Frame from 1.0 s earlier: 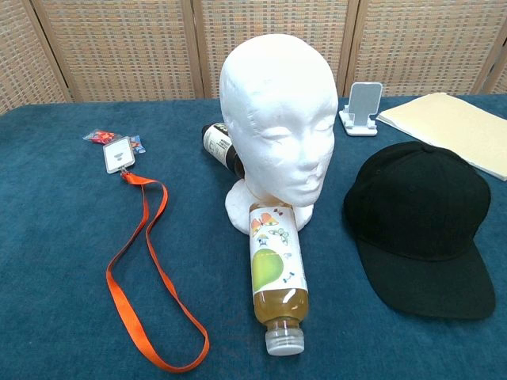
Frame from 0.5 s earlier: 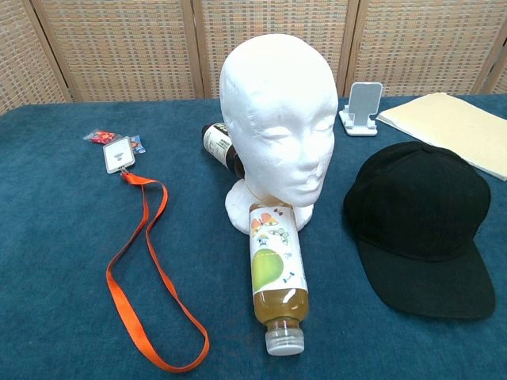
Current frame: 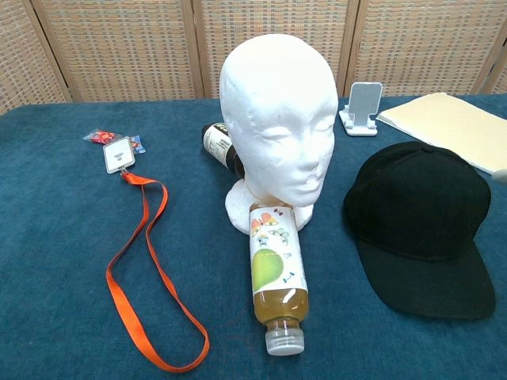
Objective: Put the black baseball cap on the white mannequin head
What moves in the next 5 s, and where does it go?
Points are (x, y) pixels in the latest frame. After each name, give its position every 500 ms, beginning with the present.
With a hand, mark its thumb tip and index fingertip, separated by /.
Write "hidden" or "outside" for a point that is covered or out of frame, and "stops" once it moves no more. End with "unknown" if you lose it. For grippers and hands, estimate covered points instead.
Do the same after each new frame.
black baseball cap: (419, 226) (419, 226) (419, 225) (418, 215) (417, 176) (418, 151) (424, 139) (430, 108) (406, 20) (325, 0) (289, 5)
five-fingered robot hand: (505, 297)/(493, 176) (490, 344)/(402, 233) (446, 329)/(362, 238) (434, 310)/(358, 229) (434, 250)/(380, 190) (445, 204)/(417, 167) (462, 157)/(462, 143) (478, 103)/(478, 88) outside outside outside

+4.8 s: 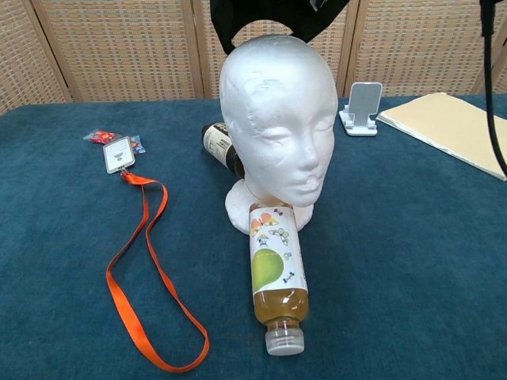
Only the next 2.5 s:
black baseball cap: (292, 0) (285, 12) (286, 43) (291, 68) (293, 71) (294, 71)
five-fingered robot hand: outside outside outside (370, 59)/(379, 41) (385, 70)/(408, 26) outside

